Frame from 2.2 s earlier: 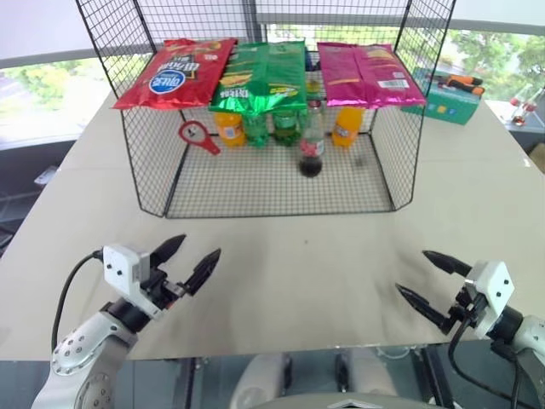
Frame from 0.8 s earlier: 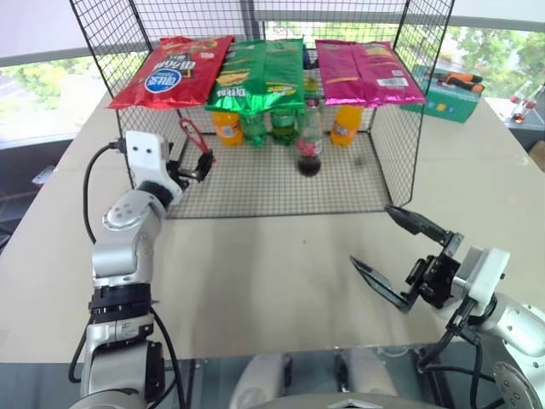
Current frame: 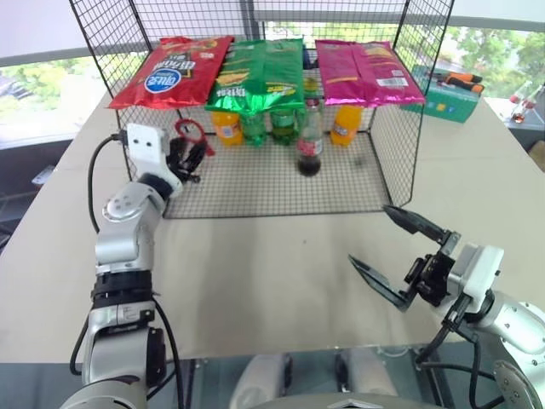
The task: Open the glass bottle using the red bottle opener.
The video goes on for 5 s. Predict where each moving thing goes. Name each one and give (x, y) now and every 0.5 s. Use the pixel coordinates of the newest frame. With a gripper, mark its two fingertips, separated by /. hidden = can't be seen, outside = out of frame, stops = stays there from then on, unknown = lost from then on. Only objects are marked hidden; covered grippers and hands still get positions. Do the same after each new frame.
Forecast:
red bottle opener: (193, 135) (203, 133) (232, 157) (278, 199) (287, 213) (299, 223) (342, 224) (349, 220) (356, 216) (361, 214) (364, 214)
glass cola bottle: (310, 142) (310, 142) (308, 142) (304, 142) (304, 141) (306, 141) (316, 141) (315, 140) (314, 140) (313, 147) (304, 181)
red metal bottle cap: (313, 102) (313, 102) (309, 102) (305, 102) (305, 102) (308, 101) (319, 101) (317, 100) (315, 99) (310, 110) (302, 145)
left gripper: (182, 138)/(204, 141) (195, 142)/(203, 144) (223, 168)/(230, 170) (267, 210)/(271, 214) (276, 221)/(280, 225) (274, 218)/(281, 226) (259, 158)/(285, 181) (277, 149)/(302, 164) (296, 139)/(319, 147) (304, 138)/(328, 147) (298, 156)/(322, 178)
right gripper: (383, 206)/(348, 255) (384, 206)/(349, 251) (361, 202)/(331, 246) (316, 200)/(299, 241) (301, 212)/(291, 241) (306, 227)/(300, 235) (345, 228)/(340, 234) (351, 225)/(345, 230) (357, 221)/(351, 226) (362, 219)/(355, 224) (365, 219)/(359, 224)

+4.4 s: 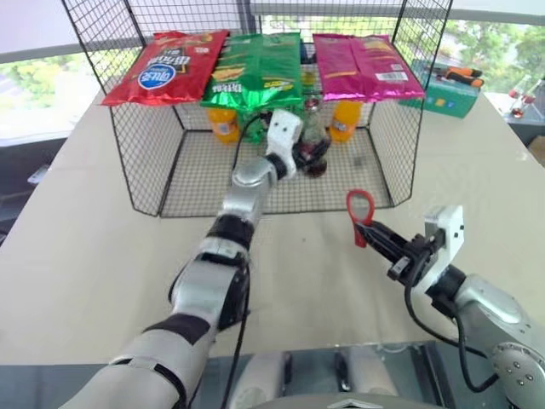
red bottle opener: (360, 214) (363, 214) (366, 215) (363, 211) (354, 195) (345, 179) (344, 187) stops
glass cola bottle: (314, 141) (306, 174) (297, 207) (295, 215) (296, 219) (303, 224) (301, 221) (292, 214) (287, 210) (289, 214) (291, 216)
red metal bottle cap: (312, 103) (304, 138) (296, 173) (293, 181) (293, 189) (312, 201) (307, 194) (289, 179) (276, 171) (282, 178) (287, 182)
left gripper: (305, 135)/(330, 141) (299, 152)/(323, 172) (293, 170)/(316, 203) (301, 170)/(319, 203) (305, 184)/(315, 205) (318, 192)/(336, 223) (334, 177)/(352, 208) (315, 160)/(333, 185) (290, 150)/(307, 172) (294, 164)/(308, 188) (296, 173)/(309, 198)
right gripper: (361, 219)/(354, 224) (365, 219)/(358, 224) (368, 219)/(362, 224) (364, 216)/(358, 221) (356, 200)/(349, 206) (348, 183)/(341, 190) (348, 192)/(342, 200) stops

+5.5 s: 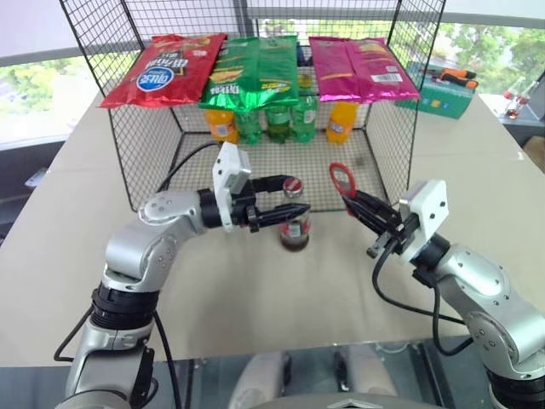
red bottle opener: (343, 185) (339, 187) (311, 186) (305, 189) (302, 184) (305, 157) (316, 156) (333, 175) (350, 193) (329, 181) (310, 212)
red metal bottle cap: (292, 185) (294, 183) (295, 185) (294, 186) (292, 188) (289, 188) (287, 189) (284, 189) (282, 190) (286, 193) (293, 193)
left gripper: (297, 179)/(310, 206) (297, 183)/(307, 201) (298, 184)/(308, 202) (297, 186)/(307, 205) (294, 187)/(304, 206) (293, 187)/(304, 206) (291, 188)/(303, 206) (290, 188)/(301, 207) (288, 188)/(300, 207) (291, 190)/(302, 210) (295, 191)/(306, 211)
right gripper: (347, 189)/(341, 196) (343, 192)/(337, 199) (317, 187)/(315, 198) (312, 187)/(311, 198) (311, 177)/(309, 188) (316, 147)/(315, 158) (326, 150)/(324, 162) (341, 174)/(337, 184) (355, 199)/(350, 205) (337, 184)/(333, 194) (319, 205)/(318, 215)

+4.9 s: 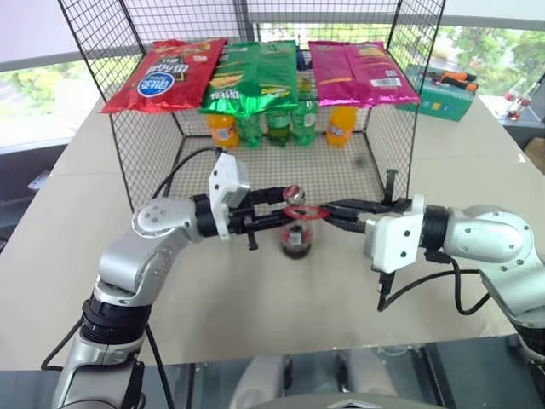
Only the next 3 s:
red bottle opener: (311, 212) (308, 209) (323, 198) (341, 204) (345, 246) stops
red metal bottle cap: (293, 193) (292, 193) (303, 172) (309, 156) stops
left gripper: (295, 191)/(306, 211) (295, 191)/(306, 211) (296, 191)/(307, 211) (295, 192)/(306, 212) (294, 193)/(304, 213) (287, 186)/(304, 227) (225, 170)/(255, 194)
right gripper: (320, 205)/(318, 216) (316, 201)/(315, 211) (331, 197)/(328, 207) (347, 209)/(341, 215) (338, 245)/(331, 251) (364, 211)/(336, 224) (378, 187)/(346, 212)

